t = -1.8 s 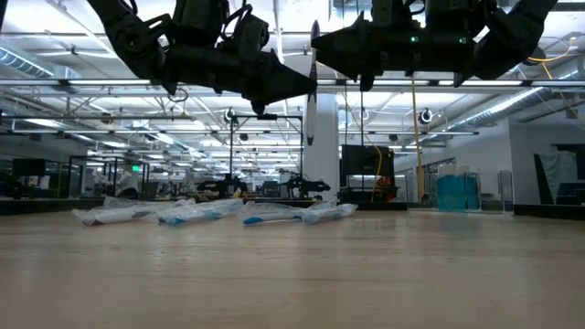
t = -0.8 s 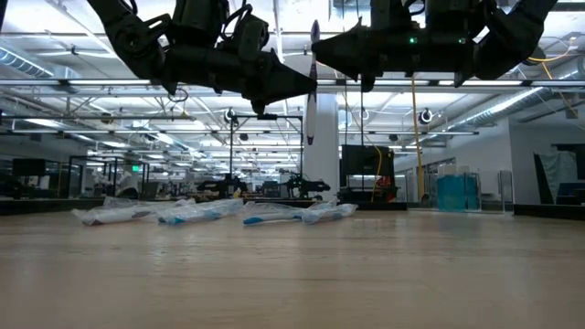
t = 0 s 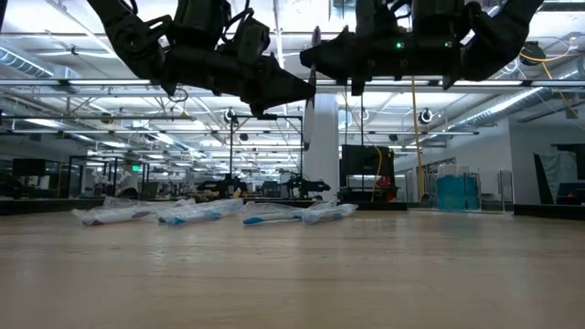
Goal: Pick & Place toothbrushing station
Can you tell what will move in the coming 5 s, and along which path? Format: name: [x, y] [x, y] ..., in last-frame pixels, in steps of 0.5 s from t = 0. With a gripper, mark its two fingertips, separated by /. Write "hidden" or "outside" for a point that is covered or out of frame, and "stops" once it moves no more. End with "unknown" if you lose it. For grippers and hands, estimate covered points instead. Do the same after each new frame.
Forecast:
purple and white toothbrush: [312, 89] [311, 90] [311, 92] [311, 92] [311, 92] [318, 98] [357, 113] [405, 130] [420, 130] [432, 133] [451, 145]
robot's left gripper: [315, 93]/[315, 92] [314, 95]/[314, 94] [314, 97]/[314, 96] [314, 97]/[314, 96] [314, 97]/[314, 96] [313, 100]/[314, 97] [312, 102]/[313, 99] [311, 105]/[312, 102] [310, 108]/[311, 105] [308, 113]/[310, 110] [307, 116]/[308, 114]
robot's right gripper: [305, 54]/[306, 58] [305, 56]/[306, 59] [307, 57]/[307, 61] [310, 61]/[311, 64] [310, 61]/[310, 62] [313, 69]/[314, 69] [349, 91]/[350, 91] [407, 116]/[408, 116] [411, 109]/[411, 110] [413, 112]/[414, 112] [435, 134]/[436, 134]

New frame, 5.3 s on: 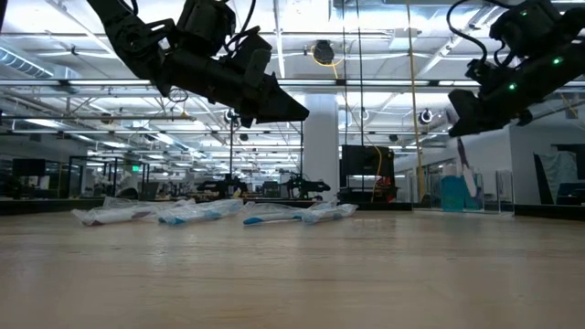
purple and white toothbrush: [462, 153] [460, 142] [429, 106] [431, 120] [429, 140] [431, 157] [430, 169] [427, 177] stops
robot's left gripper: [306, 117]/[308, 114] [307, 117]/[308, 114] [307, 115]/[309, 113] [308, 111]/[309, 109] [306, 109]/[308, 107] [306, 112]/[307, 110] [306, 112]/[308, 110] [306, 112]/[307, 110] [305, 114]/[307, 112] [273, 160]/[280, 158] [235, 180]/[250, 178]
robot's right gripper: [453, 133]/[454, 133] [463, 137]/[464, 137] [429, 85]/[429, 86] [433, 97]/[434, 97] [424, 130]/[424, 130] [427, 144]/[429, 144] [431, 150]/[432, 151] [421, 145]/[432, 147] [403, 95]/[413, 100] [387, 32]/[385, 43] [389, 22]/[386, 31]

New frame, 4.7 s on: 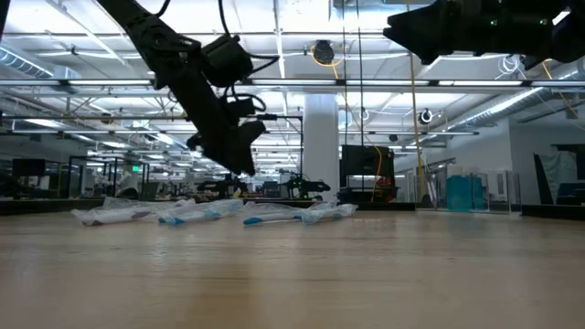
purple and white toothbrush: hidden hidden hidden hidden hidden [298, 109] [323, 80] [331, 79] [340, 78] [341, 63] [342, 60]
robot's left gripper: [242, 173]/[254, 174] [231, 192]/[246, 192] [214, 220]/[229, 223] [223, 221]/[226, 221] [249, 185]/[250, 185] [312, 101]/[312, 101] [332, 82]/[332, 81] [336, 87]/[336, 86] [344, 73]/[345, 72] [345, 60]/[345, 59] [344, 59]/[344, 59]
robot's right gripper: [389, 20]/[386, 31] [389, 19]/[386, 29] [384, 21]/[381, 32] [380, 31]/[380, 40] [374, 43]/[377, 52] [375, 55]/[379, 64] [365, 77]/[370, 84] [352, 53]/[354, 64] [349, 48]/[351, 60] [346, 49]/[348, 60] [347, 39]/[349, 51]

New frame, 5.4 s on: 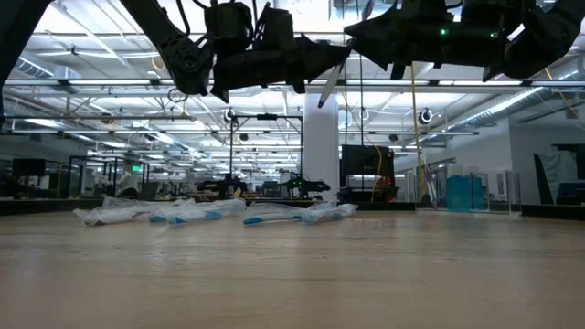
purple and white toothbrush: [346, 53] [346, 50] [347, 49] [349, 60] [370, 97] [401, 126] [415, 134] [425, 136] [428, 152] [429, 165] [429, 170]
robot's left gripper: [349, 51]/[349, 51] [350, 49]/[350, 49] [350, 50]/[350, 50] [349, 62]/[350, 60] [343, 81]/[348, 74] stops
robot's right gripper: [348, 29]/[350, 42] [351, 19]/[351, 26] [351, 19]/[351, 22] [351, 32]/[351, 34] [363, 83]/[364, 83] [404, 109]/[405, 109] [409, 113]/[410, 113] [423, 123]/[423, 123] [423, 138]/[424, 138] [424, 149]/[425, 149] [424, 153]/[428, 153]

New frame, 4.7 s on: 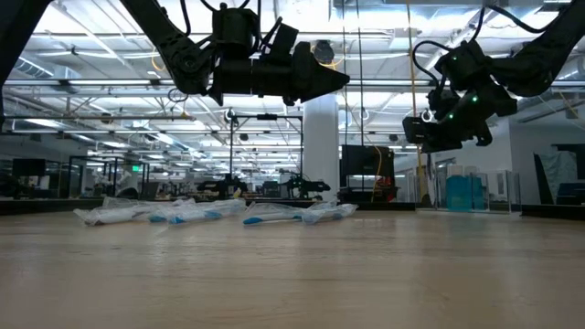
plastic-wrapped purple toothbrush: [148, 205] [148, 205] [148, 205] [148, 205] [148, 205] [148, 205] [148, 205] [146, 205] [133, 207] [126, 208] [127, 207]
robot's left gripper: [344, 84]/[349, 78] [344, 84]/[349, 78] [344, 84]/[349, 79] [344, 85]/[349, 80] [344, 85]/[349, 80] [330, 96]/[334, 89] [221, 148]/[226, 145] [161, 200]/[170, 203] [136, 210]/[146, 215] [133, 193]/[145, 195] [134, 205]/[146, 207]
robot's right gripper: [424, 151]/[425, 151] [423, 152]/[429, 152] [406, 128]/[415, 129] [365, 86]/[367, 92] [372, 49]/[366, 58] [371, 52]/[366, 62] [372, 56]/[367, 65] stops

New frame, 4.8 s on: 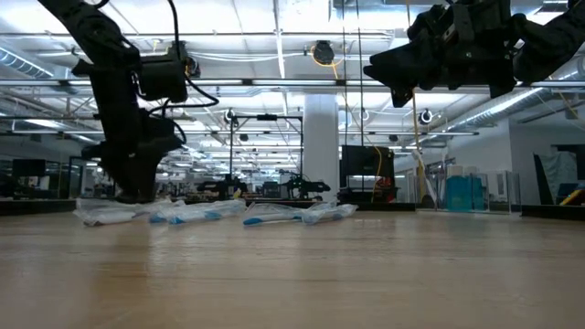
plastic-wrapped purple toothbrush: [126, 207] [127, 208] [132, 201] [199, 141] [268, 95] [303, 82] [308, 76] [313, 70] [316, 66] stops
robot's left gripper: [136, 196]/[149, 197] [132, 217]/[144, 220] [139, 216]/[139, 217] [216, 135]/[216, 135] [283, 83]/[283, 82] [319, 69]/[319, 68] [324, 68]/[324, 67] [323, 72]/[323, 72] [324, 62]/[324, 61] [325, 57]/[325, 56] [325, 57]/[326, 55]
robot's right gripper: [372, 57]/[367, 66] [372, 57]/[367, 66] [372, 57]/[367, 66] [372, 57]/[367, 66] [365, 37]/[360, 47] [349, 51]/[347, 62] [328, 34]/[324, 51] [321, 32]/[318, 46] [335, 24]/[332, 34] [335, 18]/[334, 25] [335, 20]/[334, 21]

